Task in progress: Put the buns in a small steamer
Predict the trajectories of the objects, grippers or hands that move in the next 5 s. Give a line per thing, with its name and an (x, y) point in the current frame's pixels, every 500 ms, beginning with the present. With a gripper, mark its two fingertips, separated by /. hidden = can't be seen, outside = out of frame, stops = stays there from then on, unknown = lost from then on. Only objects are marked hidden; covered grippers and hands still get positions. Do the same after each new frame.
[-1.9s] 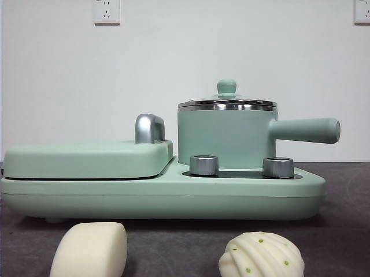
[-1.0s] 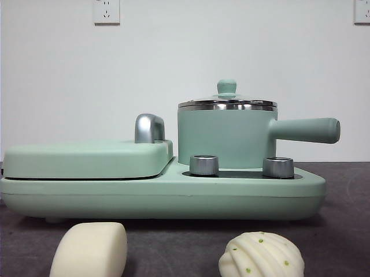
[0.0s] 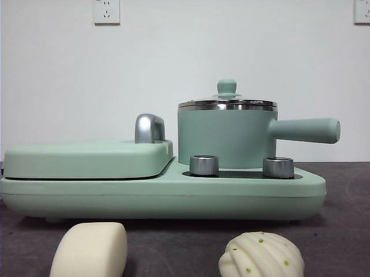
glass lid with green knob: (227, 98) (227, 98) (227, 98) (227, 98) (227, 98) (227, 98) (227, 98) (227, 97) (210, 79) (136, 50) (84, 35)
left gripper: outside outside (66, 9)/(73, 6) (70, 8)/(84, 1) (137, 30)/(154, 20) (201, 60)/(219, 49) (222, 85)/(242, 78) (223, 91)/(242, 88) (207, 69)/(225, 64) (133, 36)/(150, 29) (86, 19)/(103, 12)
right gripper: outside (324, 0)/(328, 1) (321, 19)/(326, 23) (320, 30)/(339, 32) (319, 32)/(342, 34) (319, 31)/(342, 34) (319, 31)/(343, 34) (319, 31)/(343, 35) (316, 30)/(341, 34) (291, 23)/(312, 31) (217, 59)/(236, 70)

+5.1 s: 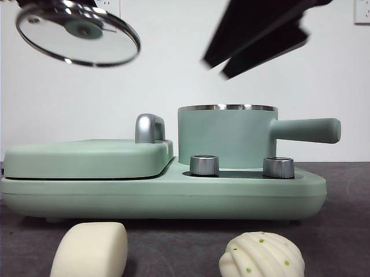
glass lid with green knob: (79, 33) (64, 26) stops
plain rectangular white bun: (89, 255) (89, 255) (89, 255) (89, 255) (101, 192) (179, 74) (216, 53) (211, 102) hidden hidden hidden
left gripper: (80, 17)/(98, 10) (64, 8)/(83, 2) stops
right gripper: (207, 64)/(226, 76) (104, 131)/(144, 127) (63, 250)/(116, 229) (71, 276)/(117, 252) (89, 190)/(140, 177) (168, 66)/(208, 71) (205, 48)/(236, 55) (202, 101)/(229, 101) (202, 126)/(228, 127) (200, 79)/(235, 84) (205, 94)/(244, 93)

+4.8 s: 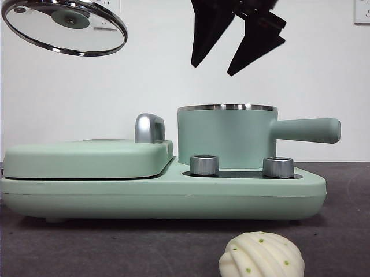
swirled bun with green flecks: (261, 261) (261, 261) (261, 261) (261, 261) (270, 233) (298, 121) (298, 25) (257, 55) hidden hidden hidden
right gripper: (194, 66)/(230, 74) (225, 142)/(269, 126) (247, 215)/(299, 179) (245, 264)/(296, 234) (265, 252)/(310, 233) (286, 137)/(334, 121) (283, 30)/(320, 38) (244, 61)/(272, 66) (228, 109)/(253, 109) (222, 121)/(254, 122) (213, 35)/(245, 40)

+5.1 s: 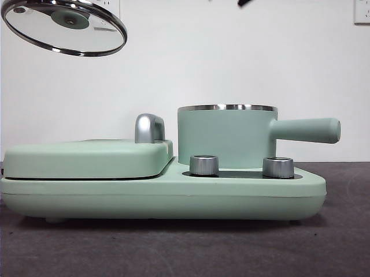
glass lid with green knob: (64, 25) (64, 26) (75, 28) (128, 38) (184, 48) (215, 71) (222, 89) (225, 95) (227, 96) stops
left gripper: (64, 8)/(83, 2) (64, 8)/(83, 2) (75, 11)/(93, 5) (126, 24)/(145, 17) (181, 37)/(199, 29) (210, 62)/(229, 55) (217, 82)/(235, 77) (221, 87)/(239, 82) (223, 89)/(242, 85) (224, 90)/(242, 86) (224, 92)/(243, 89)
right gripper: (210, 0)/(240, 6) (265, 10)/(297, 10) (336, 51)/(368, 50) outside outside outside outside outside outside outside outside

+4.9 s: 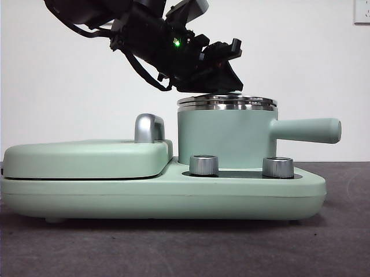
left gripper: (224, 92)/(243, 88) (222, 94)/(244, 90) (211, 81)/(236, 74) (168, 61)/(192, 47) (78, 84)/(105, 68) (11, 54)/(36, 42) (0, 40)/(18, 30) (0, 47)/(3, 42) (0, 44)/(1, 39) outside outside
right gripper: outside outside outside outside (317, 16)/(353, 27) (259, 32)/(296, 43) (250, 30)/(275, 39) (261, 33)/(266, 37) stops

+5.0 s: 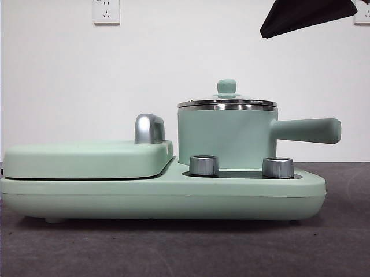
right gripper: (261, 32)/(265, 38) (261, 32)/(266, 37) (316, 45)/(320, 51) (349, 54)/(354, 59) outside outside outside outside outside outside outside

